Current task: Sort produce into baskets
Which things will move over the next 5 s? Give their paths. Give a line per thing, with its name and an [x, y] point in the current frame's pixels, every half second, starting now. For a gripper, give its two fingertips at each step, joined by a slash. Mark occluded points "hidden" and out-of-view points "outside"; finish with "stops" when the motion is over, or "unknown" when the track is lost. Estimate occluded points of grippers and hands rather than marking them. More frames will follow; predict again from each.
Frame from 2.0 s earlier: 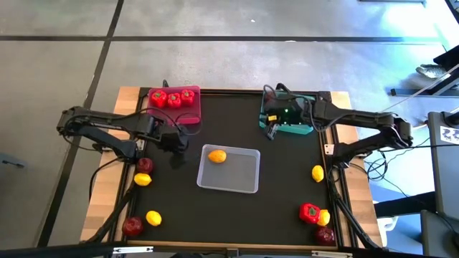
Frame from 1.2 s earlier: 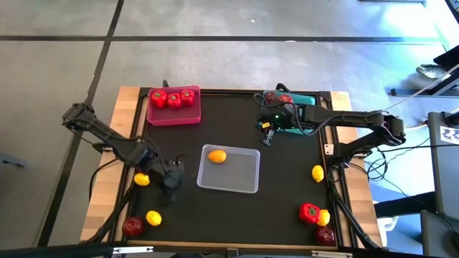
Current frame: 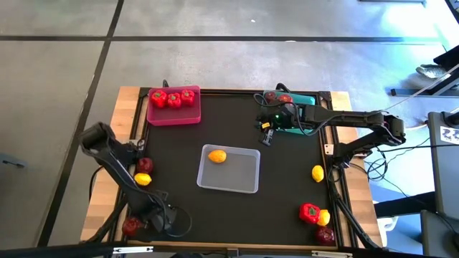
yellow lemon: hidden hidden hidden [201, 171] [212, 167] hidden hidden [212, 169] stops
left gripper: [145, 224]/[163, 219] [148, 222]/[160, 216] [163, 210]/[174, 204] [193, 183]/[199, 171] [211, 174]/[215, 161] [211, 174]/[214, 162] [210, 176]/[214, 160] [203, 177]/[208, 158] [173, 176]/[179, 159] [166, 176]/[167, 160] [158, 176]/[155, 162]

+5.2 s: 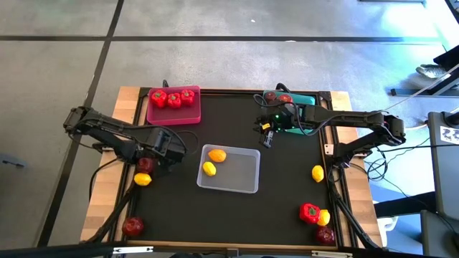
dark red apple: [145, 166] [145, 166] [145, 166] [145, 166] [145, 166] [146, 164] [147, 162] [148, 161] hidden hidden [222, 135]
left gripper: [155, 176]/[151, 162] [152, 178]/[150, 161] [149, 179]/[149, 161] [147, 178]/[148, 159] [145, 177]/[146, 157] [145, 175]/[146, 156] [146, 172]/[147, 153] [156, 167]/[156, 150] [178, 159]/[179, 144] [196, 151]/[199, 137] [223, 143]/[224, 128]
right gripper: [252, 130]/[255, 122] [252, 130]/[255, 122] [252, 130]/[255, 122] [252, 130]/[255, 122] [252, 130]/[255, 122] [253, 130]/[255, 122] [255, 130]/[257, 122] [256, 130]/[258, 122] [257, 129]/[259, 121] [252, 127]/[254, 119] [237, 135]/[237, 125]

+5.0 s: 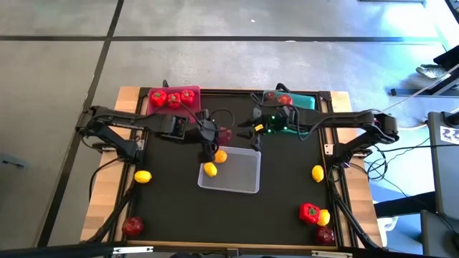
dark red apple: [222, 135] [224, 130] [225, 131] [224, 130] [224, 131] [224, 132] [225, 134] [227, 134] [226, 135] [226, 134] [234, 125]
left gripper: [223, 143]/[224, 128] [225, 138]/[226, 123] [226, 138]/[227, 124] [225, 138]/[226, 123] [225, 138]/[226, 124] [225, 140]/[226, 125] [226, 140]/[227, 126] [227, 140]/[227, 127] [225, 142]/[226, 125] [219, 141]/[221, 123] [209, 143]/[210, 126]
right gripper: [237, 135]/[237, 125] [232, 130]/[233, 123] [229, 133]/[229, 124] [226, 134]/[228, 126] [227, 137]/[229, 126] [227, 142]/[228, 126] [225, 144]/[226, 127] [223, 143]/[226, 125] [223, 143]/[226, 125] [222, 143]/[225, 125] [230, 133]/[232, 118]

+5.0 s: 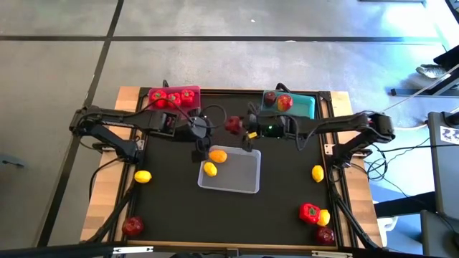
dark red apple: [234, 125] [260, 108] [269, 104] [272, 105] [273, 106] [273, 106] [273, 106] [273, 107] [274, 107] [275, 107] hidden
left gripper: [209, 143]/[210, 126] [211, 149]/[213, 132] [211, 151]/[214, 134] [213, 151]/[215, 134] [213, 151]/[215, 134] [213, 152]/[216, 134] stops
right gripper: [230, 133]/[232, 118] [257, 114]/[260, 100] [264, 110]/[269, 97] [266, 110]/[273, 98] [267, 111]/[274, 98] [267, 111]/[274, 99] [267, 112]/[275, 99] [266, 112]/[275, 99] stops

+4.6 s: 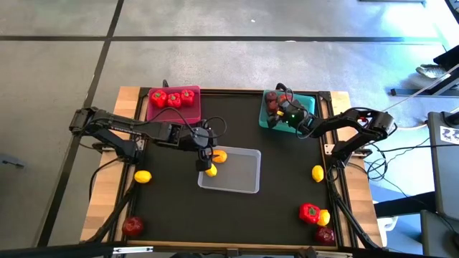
dark red apple: [275, 107] hidden hidden hidden hidden [287, 118] stops
dark red apple: [133, 226] [133, 226] [133, 226] [133, 226] [133, 226] [133, 226] [133, 227] [131, 228] [136, 222] [140, 216] [150, 206]
left gripper: [214, 152]/[216, 135] [212, 156]/[215, 138] [209, 159]/[214, 142] [185, 184]/[196, 170] [161, 208]/[177, 198] [140, 225]/[160, 219] [125, 229]/[145, 227] [122, 230]/[141, 229] [127, 225]/[145, 223] [132, 220]/[149, 216] [142, 212]/[158, 205]
right gripper: [265, 112]/[278, 97] [263, 112]/[275, 97] [260, 112]/[273, 97] [259, 125]/[267, 109] [257, 139]/[262, 121] [256, 145]/[259, 127] stops

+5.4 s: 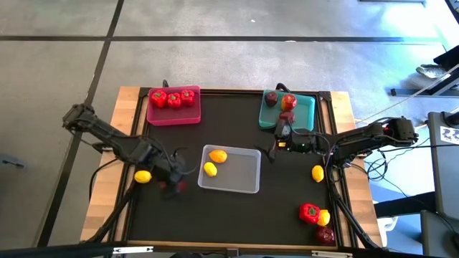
dark red apple: [173, 186] [209, 164] [230, 158] [237, 151] [236, 146] [233, 143] [231, 142] [231, 178] stops
left gripper: [165, 192]/[181, 183] [207, 173]/[213, 156] [229, 167]/[233, 150] [237, 159]/[240, 143] [237, 155]/[239, 138] [235, 152]/[237, 134] [234, 150]/[238, 130] [231, 150]/[235, 130] [222, 164]/[227, 145] [210, 175]/[216, 158] [205, 179]/[212, 162]
right gripper: [255, 145]/[259, 128] [252, 149]/[254, 135] [251, 144]/[252, 140] [247, 145]/[248, 142] [244, 144]/[245, 141] [241, 143]/[242, 140] [240, 143]/[240, 140] [240, 142]/[241, 140] [235, 158]/[236, 151] [228, 170]/[229, 157] [226, 179]/[225, 162]

